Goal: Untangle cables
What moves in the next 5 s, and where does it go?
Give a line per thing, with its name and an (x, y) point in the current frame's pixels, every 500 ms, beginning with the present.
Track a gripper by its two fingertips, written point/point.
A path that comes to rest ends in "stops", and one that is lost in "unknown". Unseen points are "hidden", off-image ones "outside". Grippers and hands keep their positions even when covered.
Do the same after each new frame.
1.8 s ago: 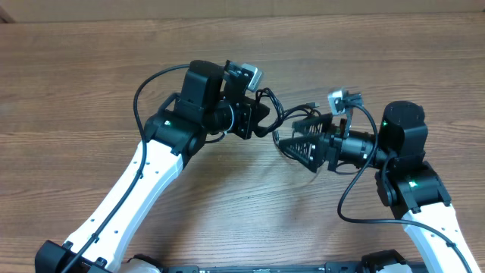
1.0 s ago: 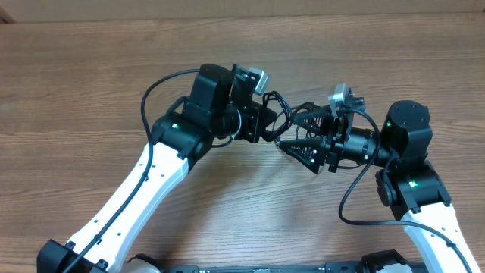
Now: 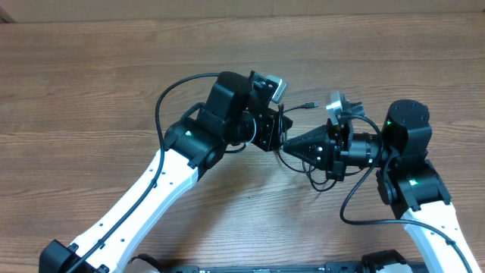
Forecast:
tangled black cables: (299, 147) (291, 123) (290, 128) (296, 129) (301, 131) (297, 144) (292, 145) (280, 143) (258, 147) (248, 150) (244, 153)
robot's left gripper: (289, 121)/(289, 121) (275, 110)/(276, 110) (274, 110)/(274, 110) (293, 120)/(293, 120) (299, 127)/(299, 127) (291, 130)/(291, 131) (275, 129)/(275, 129) (260, 115)/(260, 115) (233, 98)/(233, 98) (221, 94)/(221, 94) (202, 97)/(203, 97)
robot's right gripper: (284, 149)/(284, 149) (282, 152)/(286, 137) (291, 119)/(307, 113) (309, 104)/(318, 103) (324, 110)/(324, 110) (337, 105)/(337, 105) (361, 79)/(393, 85) (323, 128)/(362, 126) (293, 152)/(321, 144) (282, 159)/(304, 154) (257, 172)/(278, 164)

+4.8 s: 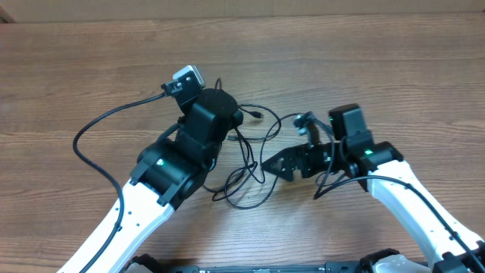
tangled black cables: (246, 152) (241, 155) (236, 157) (236, 157) (236, 157) (236, 157) (251, 146) (263, 127) (274, 121) (293, 128) (299, 131)
robot's left gripper: (217, 95)/(218, 95) (167, 121)/(197, 100) (186, 142)/(224, 136) (162, 141)/(200, 130) (222, 150)/(250, 168) (238, 175)/(256, 194) (262, 182)/(262, 182) (291, 96)/(291, 97) (297, 89)/(297, 89) (315, 106)/(315, 106) (286, 60)/(286, 60)
robot's right gripper: (264, 167)/(283, 160) (258, 171)/(280, 163) (269, 164)/(298, 165) (274, 161)/(304, 165) (308, 141)/(338, 157) (310, 141)/(340, 156) (307, 143)/(336, 156) (290, 147)/(313, 145) (298, 142)/(323, 127) (312, 114)/(343, 111) (327, 116)/(361, 125)

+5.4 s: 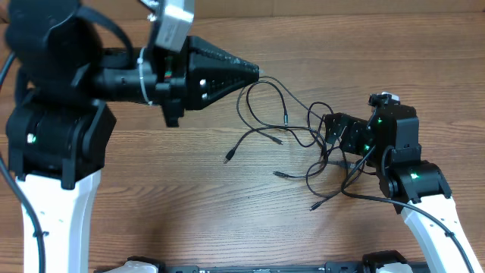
tangled black cables: (299, 142) (299, 142) (299, 142) (299, 142) (305, 140) (305, 149) (307, 144) (297, 154) (300, 145) (303, 136) (300, 131)
robot's left gripper: (256, 71)/(256, 72) (211, 73)/(232, 79) (199, 77)/(222, 80) (198, 78)/(221, 81) (199, 79)/(220, 81) (215, 67)/(253, 79) (242, 80)/(277, 107) (277, 83)/(303, 104) (283, 83)/(305, 99) (270, 68)/(289, 89) (300, 62)/(310, 85)
robot's right gripper: (329, 120)/(364, 129) (326, 132)/(360, 137) (328, 132)/(353, 136) (320, 142)/(324, 141) (330, 110)/(330, 110) (344, 114)/(344, 114) (338, 107)/(338, 107) (330, 115)/(330, 115) (329, 117)/(329, 117) (353, 85)/(353, 85) (336, 98)/(336, 98)

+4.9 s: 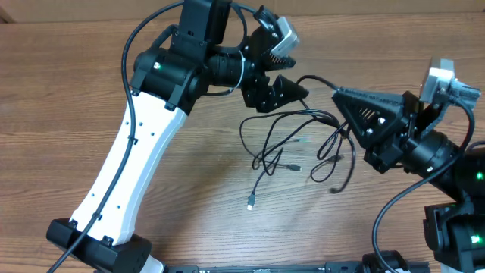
tangled black cables: (300, 136) (297, 108) (299, 106) (295, 144) (297, 169) (294, 160) (289, 141) (284, 127) (285, 125) (289, 131) (292, 136)
robot's left gripper: (296, 65)/(307, 92) (306, 49)/(306, 50) (320, 43)/(323, 48) (335, 52)/(341, 63) (294, 39)/(302, 45) (288, 56)/(304, 82) (307, 73)/(313, 105) (302, 63)/(302, 63) (287, 53)/(287, 53) (313, 72)/(313, 72) (324, 81)/(324, 81)
robot's right gripper: (338, 94)/(338, 94) (327, 109)/(327, 109) (320, 122)/(320, 122) (317, 120)/(317, 120) (334, 120)/(334, 120) (333, 101)/(333, 101) (318, 96)/(318, 96) (312, 108)/(331, 102) (319, 101)/(341, 98) (313, 94)/(333, 91) (318, 89)/(333, 87)

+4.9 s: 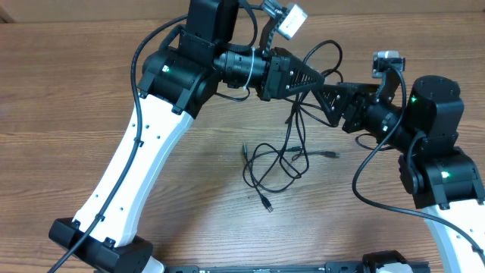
tangled black cables: (293, 136) (292, 136) (291, 136) (291, 138) (291, 138) (292, 138) (293, 137) (297, 138) (297, 138) (288, 129) (256, 134)
robot's left gripper: (323, 81)/(323, 81) (333, 81)/(333, 81) (334, 82)/(334, 82) (337, 85)/(337, 85) (338, 84)/(338, 84) (341, 88)/(341, 88) (342, 85)/(342, 85) (345, 79)/(345, 79) (346, 76)/(346, 76) (270, 38)/(271, 38) (240, 54)/(240, 54)
robot's right gripper: (316, 89)/(335, 87) (312, 93)/(327, 88) (311, 87)/(315, 85) (308, 92)/(310, 91) (304, 93)/(313, 87) (307, 90)/(312, 87) (309, 89)/(311, 88) (310, 83)/(315, 81) (311, 84)/(311, 84) (305, 113)/(305, 112) (311, 134)/(313, 128)

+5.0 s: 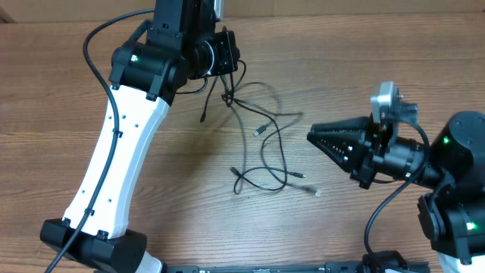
tangled black cables: (256, 134) (267, 139) (286, 143) (289, 144) (287, 139) (285, 134) (278, 131) (271, 130) (267, 133) (264, 136) (268, 139)
robot's left gripper: (240, 54)/(240, 54) (268, 64)/(268, 64) (313, 84)/(313, 84) (319, 92)/(319, 92) (303, 74)/(303, 74) (307, 68)/(307, 68) (282, 57)/(282, 58) (197, 56)/(198, 56) (135, 61)/(135, 61) (219, 64)/(220, 64) (296, 82)/(296, 83)
robot's right gripper: (311, 134)/(313, 128) (303, 115)/(324, 99) (291, 120)/(313, 99) (302, 114)/(302, 114) (292, 134)/(311, 115) (293, 141)/(301, 128) (298, 138)/(298, 138) (336, 144)/(336, 144) (370, 123)/(370, 123) (331, 126)/(371, 113) (303, 120)/(333, 107)

